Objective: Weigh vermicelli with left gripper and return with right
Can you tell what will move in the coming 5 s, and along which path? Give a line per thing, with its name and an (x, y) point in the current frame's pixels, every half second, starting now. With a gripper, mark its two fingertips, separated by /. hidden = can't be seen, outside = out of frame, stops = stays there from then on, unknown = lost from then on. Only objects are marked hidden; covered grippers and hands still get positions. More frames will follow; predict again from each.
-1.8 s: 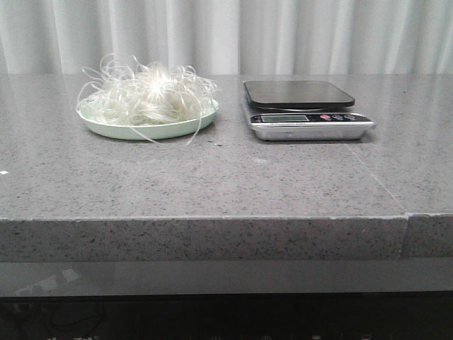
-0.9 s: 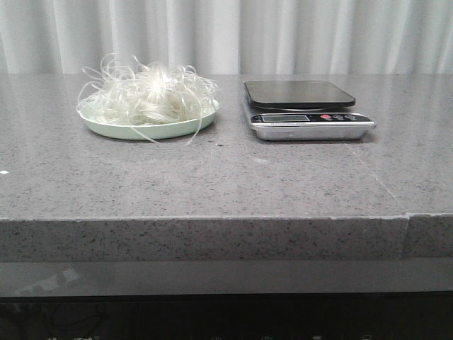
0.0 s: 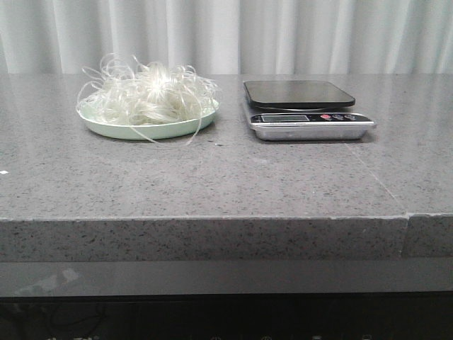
white vermicelli bundle: (148, 96) (148, 96) (148, 96) (148, 96) (148, 96) (148, 96) (148, 97) (149, 98) (149, 98) hidden (296, 44)
left gripper: outside outside outside outside outside (114, 31)/(161, 41) (140, 69)/(180, 82) (144, 84)/(173, 93) (149, 85)/(168, 91) outside (292, 21)/(309, 24)

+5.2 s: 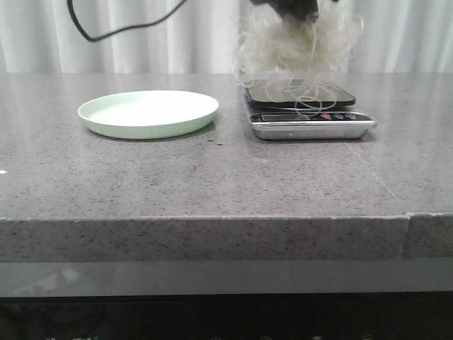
white vermicelli bundle: (296, 44) (295, 68) (295, 68) (295, 68) (295, 68) (295, 68) (295, 68) (295, 68) (294, 70) (294, 70) hidden
left gripper: (292, 21)/(309, 24) (282, 35)/(318, 43) outside outside outside outside outside outside outside outside outside
right gripper: outside outside outside outside outside outside outside (285, 32)/(321, 35) (281, 52)/(313, 49) (288, 51)/(309, 49) outside

